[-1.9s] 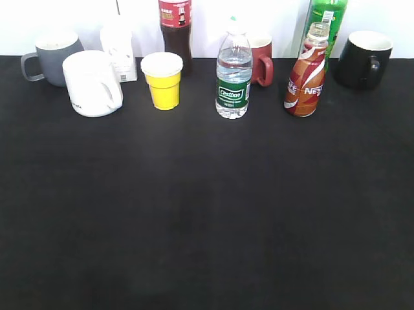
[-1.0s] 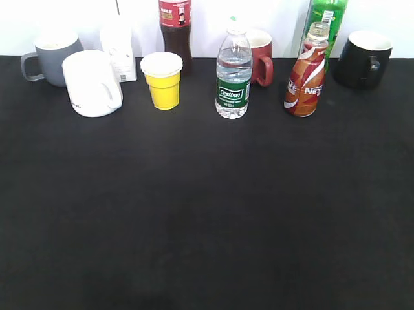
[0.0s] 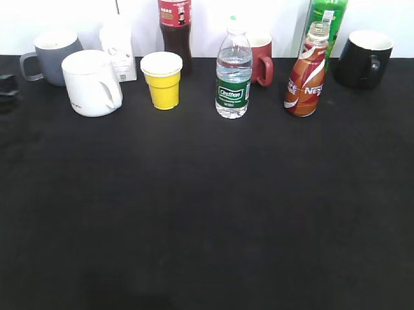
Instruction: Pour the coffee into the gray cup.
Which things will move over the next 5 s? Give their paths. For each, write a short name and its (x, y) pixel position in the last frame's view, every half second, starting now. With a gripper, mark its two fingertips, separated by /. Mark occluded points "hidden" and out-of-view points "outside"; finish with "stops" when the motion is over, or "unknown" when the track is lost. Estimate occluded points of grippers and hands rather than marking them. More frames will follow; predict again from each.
gray cup: (56, 59) (56, 59) (56, 59) (43, 30) (40, 15) (70, 43) (101, 71) (121, 81) (140, 88) (151, 92) (164, 114)
Nescafe coffee bottle: (307, 74) (307, 74) (307, 74) (307, 74) (307, 74) (307, 74) (307, 74) (306, 73) (306, 73) (306, 71) (275, 40)
robot's left gripper: outside/(9, 82) (4, 73)/(25, 71) (15, 66)/(33, 65) (25, 64)/(29, 64) outside outside (47, 49)/(52, 51) (117, 81)/(122, 83) (117, 71)/(121, 72) (117, 71)/(121, 72) (135, 85)/(139, 88)
robot's right gripper: outside outside outside outside outside outside (401, 58)/outside (309, 100)/(350, 98) (289, 84)/(323, 84) (283, 90)/(310, 90) (263, 60)/(297, 49)

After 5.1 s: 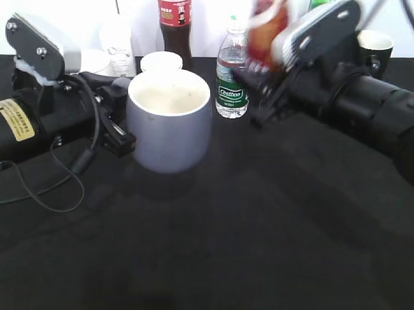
gray cup: (168, 120) (173, 141) (171, 157) (175, 157) (177, 163) (178, 162) (178, 161) (178, 161) (178, 162) (178, 157) (177, 142)
Nescafe coffee bottle: (268, 32) (248, 68) (246, 68) (243, 66) (243, 67) (243, 66) (243, 66) (242, 66) (242, 68) (243, 65) (246, 53)
robot's left gripper: (139, 87)/(142, 90) (146, 102)/(150, 105) (148, 116)/(151, 120) (153, 113)/(156, 117) (156, 117)/(159, 121) (157, 115)/(160, 119) (157, 115)/(160, 119) (157, 115)/(160, 119) (157, 115)/(160, 119) (157, 115)/(160, 119) (153, 101)/(157, 104)
robot's right gripper: (238, 74)/(269, 51) (245, 89)/(259, 49) (251, 77)/(260, 35) (247, 67)/(254, 23) (247, 65)/(254, 22) (247, 65)/(254, 22) (247, 64)/(253, 21) (248, 64)/(253, 21) (248, 64)/(252, 21) (248, 64)/(252, 21) (243, 64)/(258, 20)

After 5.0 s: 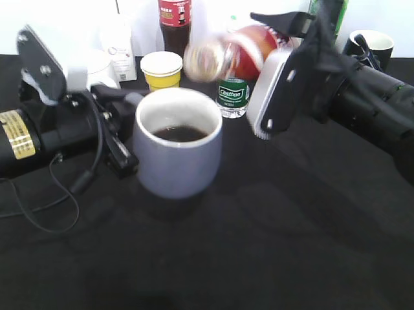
gray cup: (177, 142) (170, 125) (16, 23) (22, 28) (47, 45) (51, 52) (56, 58) stops
Nescafe coffee bottle: (246, 53) (272, 36) (273, 36) (273, 38) (286, 36) (318, 29) (349, 23) (333, 43) (316, 63) (307, 76) (307, 76)
robot's left gripper: (153, 101)/(157, 104) (147, 90)/(151, 93) outside outside (28, 51)/(31, 51) (21, 62)/(36, 63) outside outside/(1, 35) outside/(1, 36) outside/(1, 75) outside
robot's right gripper: (243, 64)/(258, 20) (230, 61)/(262, 49) (231, 62)/(262, 51) (231, 64)/(262, 52) (231, 66)/(262, 55) (231, 66)/(263, 55) (312, 37)/(348, 33) (299, 76)/(328, 72) (283, 93)/(314, 89) (309, 73)/(345, 68) (360, 137)/(401, 130)

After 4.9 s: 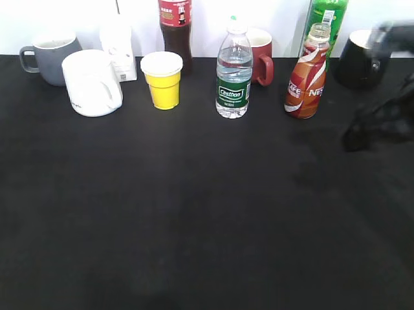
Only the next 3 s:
robot's right gripper: (349, 147)/(389, 140) outside outside stops

